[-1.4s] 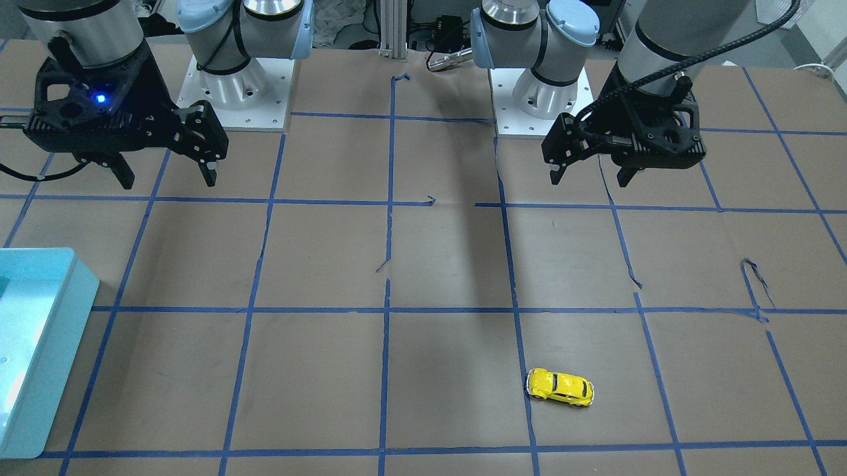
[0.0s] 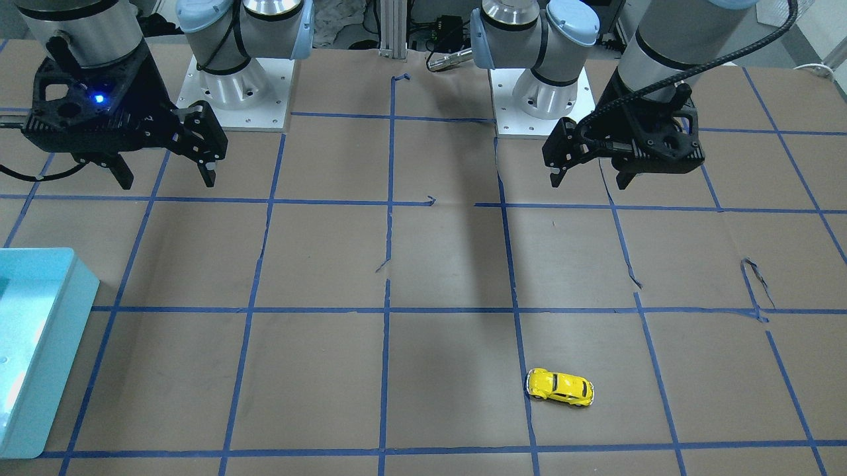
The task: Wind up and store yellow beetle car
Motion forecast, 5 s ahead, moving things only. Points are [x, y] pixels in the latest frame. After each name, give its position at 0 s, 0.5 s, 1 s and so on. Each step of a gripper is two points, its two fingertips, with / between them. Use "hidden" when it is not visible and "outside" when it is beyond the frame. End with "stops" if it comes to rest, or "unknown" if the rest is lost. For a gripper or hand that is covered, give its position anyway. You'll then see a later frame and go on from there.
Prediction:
robot's left gripper: [615, 185]/[555, 184] [616, 186]/[556, 185] [619, 187]/[559, 186] [618, 188]/[559, 188] [619, 193]/[559, 193] [621, 203]/[566, 216] [618, 235]/[580, 266] [620, 261]/[602, 304] [603, 279]/[596, 328] [598, 301]/[594, 352] [585, 312]/[589, 364]

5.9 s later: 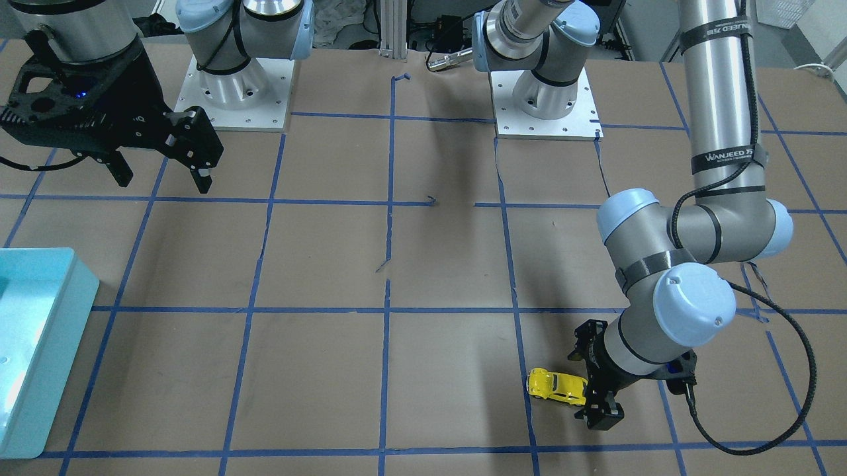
yellow beetle toy car: [560, 387] [560, 387] [560, 387] [560, 386] [547, 384] [525, 382] [504, 379] [517, 380] [540, 382] [563, 385] [590, 383]
robot's left gripper: [573, 360]/[581, 413] [568, 362]/[575, 414] [560, 358]/[565, 408] [556, 364]/[559, 401] [554, 372]/[557, 397] [506, 367]/[510, 392] [496, 364]/[500, 388] [500, 365]/[504, 390] [520, 368]/[523, 393] [556, 371]/[561, 395] [583, 371]/[588, 395]

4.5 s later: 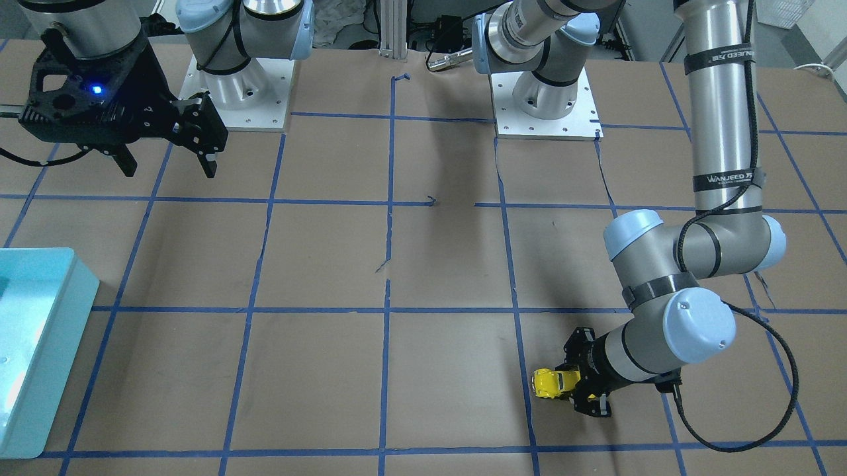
yellow beetle toy car: [564, 385] [591, 383] [618, 382] [633, 382] [584, 380] [399, 375] [215, 370] [165, 366] [152, 361] [139, 357] [135, 356]
robot's left gripper: [558, 371]/[562, 395] [584, 371]/[589, 395] [612, 369]/[618, 393] [634, 368]/[641, 391] [642, 367]/[651, 396] [650, 353]/[663, 403] [697, 320]/[673, 365] [690, 289]/[635, 316] [667, 258]/[603, 271] [636, 234]/[571, 237] [630, 212]/[566, 215]
robot's right gripper: [210, 172]/[137, 171] [210, 171]/[138, 171] [210, 172]/[137, 171] [210, 172]/[137, 171] [210, 172]/[137, 171] [210, 172]/[137, 171] [210, 170]/[136, 170] [210, 170]/[136, 170] [215, 171]/[144, 172] [212, 209]/[148, 229] [162, 258]/[106, 295]

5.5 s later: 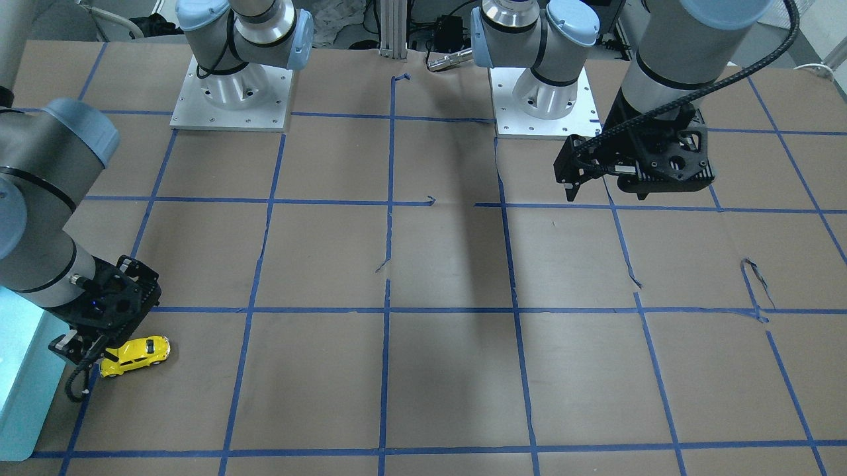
yellow beetle toy car: [135, 356] [135, 356] [135, 356] [135, 356] [134, 355] [114, 345] [92, 334] [41, 326] [9, 321] hidden hidden
robot's right gripper: [154, 302]/[115, 351] [146, 315]/[132, 367] [138, 319]/[138, 368] [132, 327]/[130, 375] [138, 332]/[136, 372] [134, 337]/[131, 361] [89, 321]/[83, 347] [22, 310]/[20, 337] outside outside outside

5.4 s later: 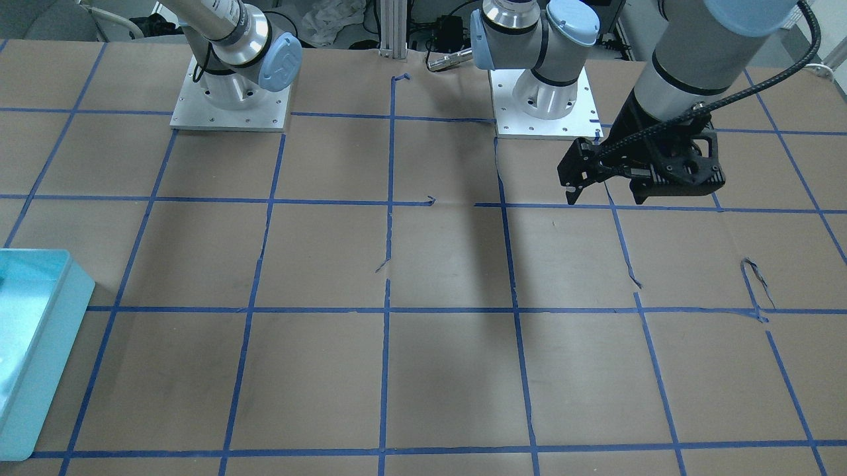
robot's right gripper: outside outside outside outside outside/[6, 343] outside outside [65, 242]/[44, 296] [192, 204]/[147, 252] [217, 142]/[151, 176] [227, 118]/[156, 134]

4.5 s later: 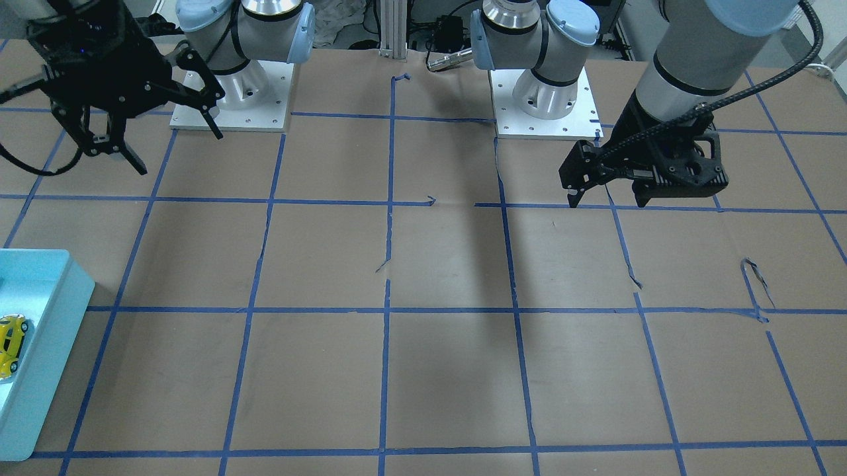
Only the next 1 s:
robot's right gripper: [217, 139]/[150, 172] [228, 118]/[157, 134] [220, 139]/[148, 147]

